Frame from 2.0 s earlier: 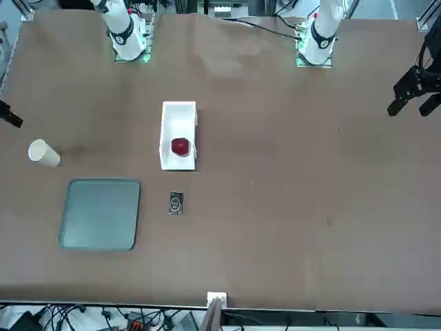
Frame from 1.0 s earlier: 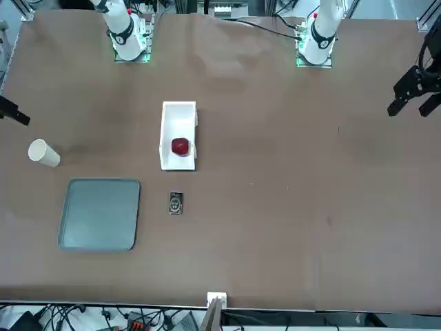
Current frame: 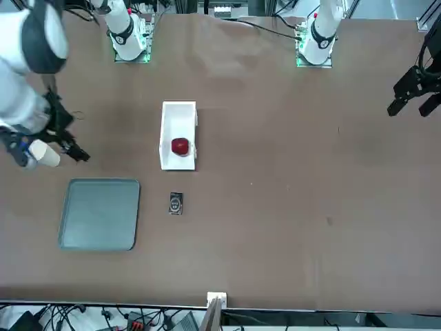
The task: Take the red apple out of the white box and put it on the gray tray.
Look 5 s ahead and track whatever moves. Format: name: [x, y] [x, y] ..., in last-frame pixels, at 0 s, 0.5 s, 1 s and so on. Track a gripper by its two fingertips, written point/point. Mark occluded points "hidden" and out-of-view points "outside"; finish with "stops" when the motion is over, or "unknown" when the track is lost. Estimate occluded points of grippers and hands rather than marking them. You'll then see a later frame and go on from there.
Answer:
left gripper: [87, 159]/[80, 158] [114, 169]/[118, 164] [139, 174]/[145, 169] [163, 176]/[168, 170] [171, 171]/[176, 165] [170, 163]/[177, 155] [170, 159]/[178, 150] [173, 158]/[180, 148] stops

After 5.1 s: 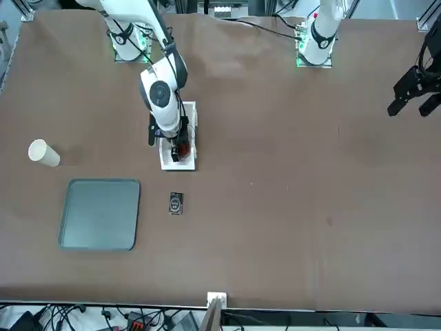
red apple: [181, 148] [182, 148] [164, 138] [136, 134] [99, 160] [83, 184] [85, 200] [90, 210] [94, 212] stops
left gripper: [176, 161]/[183, 148] [177, 160]/[183, 147] [161, 151]/[166, 138] [134, 150]/[138, 135] [100, 174]/[102, 160] [88, 195]/[88, 183] [91, 208]/[89, 198] [97, 215]/[94, 208] [102, 217]/[97, 209] [103, 219]/[97, 210] [97, 220]/[92, 213]

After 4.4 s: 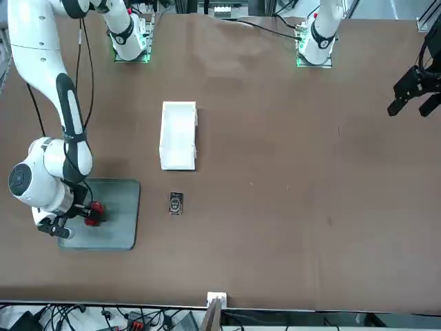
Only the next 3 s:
red apple: [94, 213] [95, 213] [96, 213] [98, 216] [105, 223] [116, 233] [122, 238]
left gripper: [105, 219]/[98, 210] [99, 220]/[93, 212] [92, 221]/[88, 214] [75, 205]/[70, 197] [62, 183]/[56, 175] [53, 156]/[47, 149] [49, 142]/[43, 136]

